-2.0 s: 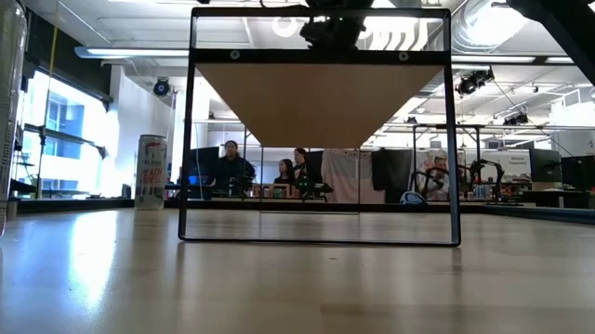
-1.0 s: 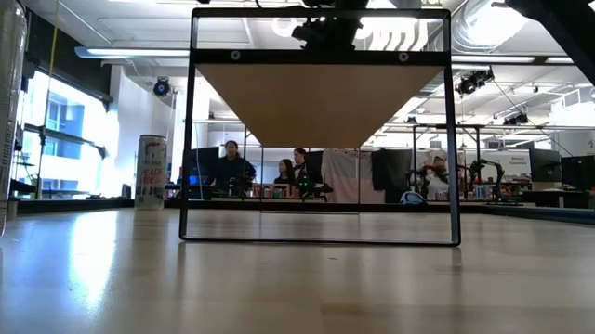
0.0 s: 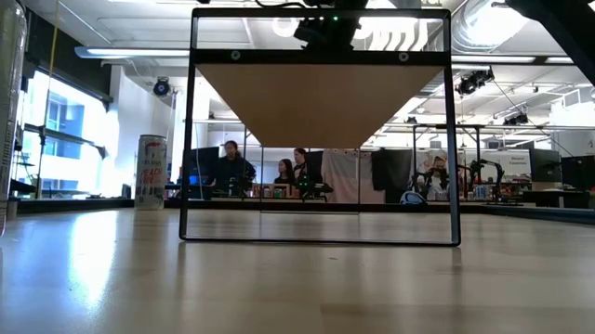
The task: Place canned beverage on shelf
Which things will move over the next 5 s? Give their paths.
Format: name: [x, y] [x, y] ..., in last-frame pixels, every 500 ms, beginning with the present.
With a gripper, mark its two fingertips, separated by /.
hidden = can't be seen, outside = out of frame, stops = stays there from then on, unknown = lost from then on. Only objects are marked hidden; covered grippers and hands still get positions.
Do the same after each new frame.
robot's right gripper: [308, 88]/[323, 93] [309, 80]/[324, 85] [304, 59]/[317, 66] [317, 55]/[326, 58] [328, 52]/[327, 62] [328, 64]/[325, 76] [324, 64]/[320, 76] [323, 64]/[320, 76] [322, 66]/[320, 77] [324, 70]/[321, 80] [321, 72]/[321, 84]

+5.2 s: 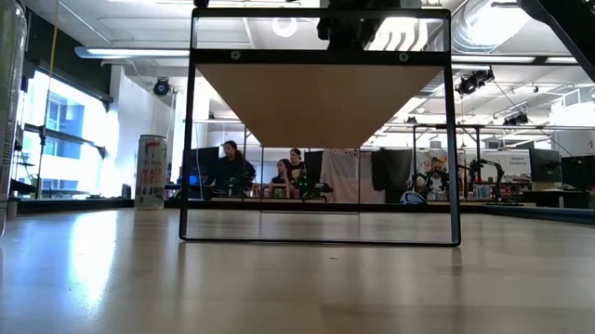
robot's right gripper: [319, 71]/[322, 85] [317, 71]/[321, 85] [319, 72]/[319, 84] [319, 74]/[316, 84] [318, 80]/[315, 88] [315, 79]/[315, 88] [310, 81]/[315, 89] [307, 84]/[318, 91] [302, 81]/[315, 88] stops

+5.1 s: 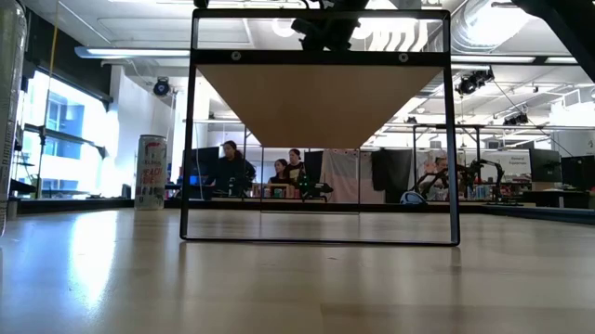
robot's right gripper: [302, 81]/[317, 88] [302, 81]/[317, 88] [301, 80]/[316, 88] [299, 78]/[318, 88] [300, 73]/[319, 83] [299, 71]/[321, 82] [296, 28]/[316, 49] outside outside outside outside/[376, 30]

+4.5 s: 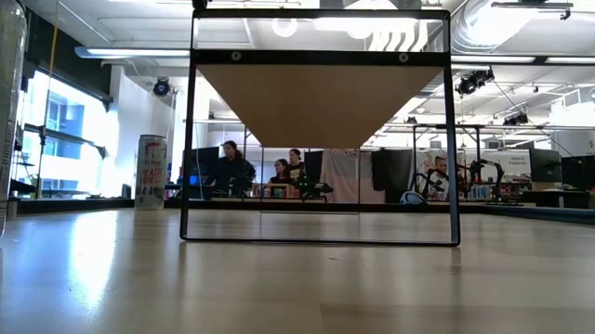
robot's left gripper: outside outside outside outside outside outside [216, 49]/[242, 26] [174, 90]/[209, 85] [137, 97]/[175, 102] [135, 122]/[172, 125] [136, 135]/[174, 136]
robot's right gripper: outside outside/[376, 30] outside outside outside outside outside/[355, 25] [347, 21]/[367, 50] [348, 23]/[368, 52] stops

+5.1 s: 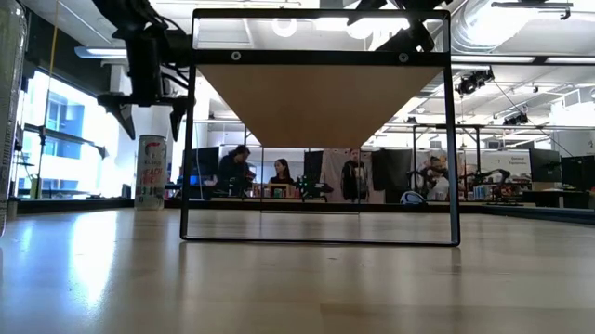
robot's left gripper: [136, 136]/[173, 137] [133, 143]/[170, 146] [133, 143]/[170, 147] [135, 143]/[172, 146] [134, 142]/[171, 146] [134, 142]/[171, 146] [134, 141]/[170, 146] [134, 146]/[171, 151] [136, 151]/[172, 157] stops

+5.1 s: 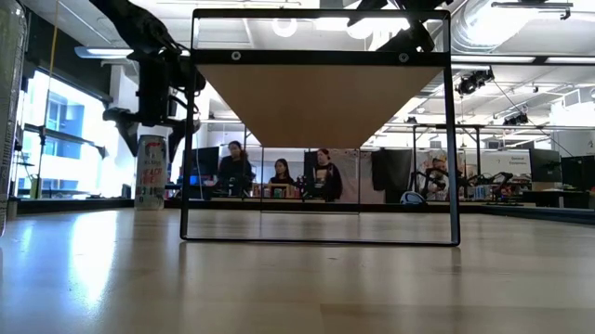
white beverage can with red lettering: [151, 173] [151, 173] [152, 173] [157, 153] [164, 120] [170, 100] [176, 94] [184, 75] [190, 44] [205, 16] [230, 0]
robot's left gripper: [138, 152]/[169, 157] [141, 152]/[165, 156] [143, 152]/[163, 155] [148, 139]/[168, 141] [150, 103]/[170, 100] [157, 87]/[175, 82] [162, 87]/[180, 81] [172, 63]/[187, 52] [178, 39]/[189, 22] [192, 20]/outside outside
robot's right gripper: [348, 27]/[369, 57] [348, 27]/[369, 57] [348, 27]/[369, 57] [347, 26]/[368, 56] [348, 26]/[369, 57] [347, 26]/[369, 57] [347, 26]/[369, 57] [348, 26]/[369, 57] [347, 25]/[368, 56] [340, 1]/[356, 41] outside/[354, 39]

